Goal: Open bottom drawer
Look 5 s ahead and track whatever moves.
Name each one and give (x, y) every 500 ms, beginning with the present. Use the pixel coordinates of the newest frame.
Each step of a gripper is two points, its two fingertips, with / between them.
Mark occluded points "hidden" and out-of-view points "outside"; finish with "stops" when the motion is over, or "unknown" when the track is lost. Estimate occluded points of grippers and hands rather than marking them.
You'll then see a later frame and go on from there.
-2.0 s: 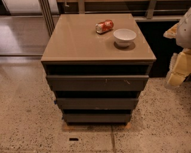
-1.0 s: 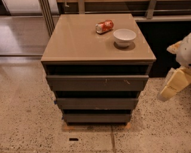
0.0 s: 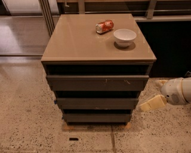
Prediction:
robot gripper with yellow fingers: (140, 109)/(155, 82) (139, 104)/(150, 86) (141, 97)/(143, 92) (144, 97)/(145, 94) (145, 108)/(145, 104) (144, 118)/(146, 115) (146, 121)/(150, 117) (142, 120)/(144, 117) (135, 122)/(137, 119) (126, 125)/(128, 123) (117, 129)/(118, 127)

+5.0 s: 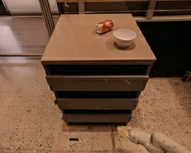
robot gripper with yellow fingers: (117, 129)/(118, 127) (117, 128)/(119, 126) (118, 126)/(119, 125) (117, 118)/(118, 117) (115, 115)/(117, 113) (114, 113)/(115, 112) (112, 112)/(114, 111) (111, 112)/(112, 111) (111, 113)/(112, 111) (111, 113)/(113, 112) (112, 114)/(113, 113)

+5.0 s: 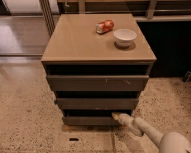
grey bottom drawer: (97, 108) (97, 111) (97, 114) (97, 117) (97, 119) (97, 120) (98, 120) (97, 122) (97, 125) (97, 127) (97, 129)
robot gripper with yellow fingers: (112, 114)/(113, 113) (114, 116)/(115, 115) (116, 120)/(117, 118) (116, 124)/(117, 122) (116, 126)/(117, 124) (115, 128)/(116, 126) (112, 130)/(113, 128) (111, 132)/(112, 130) (111, 134)/(111, 132) (110, 136)/(111, 134) (110, 139)/(110, 137)

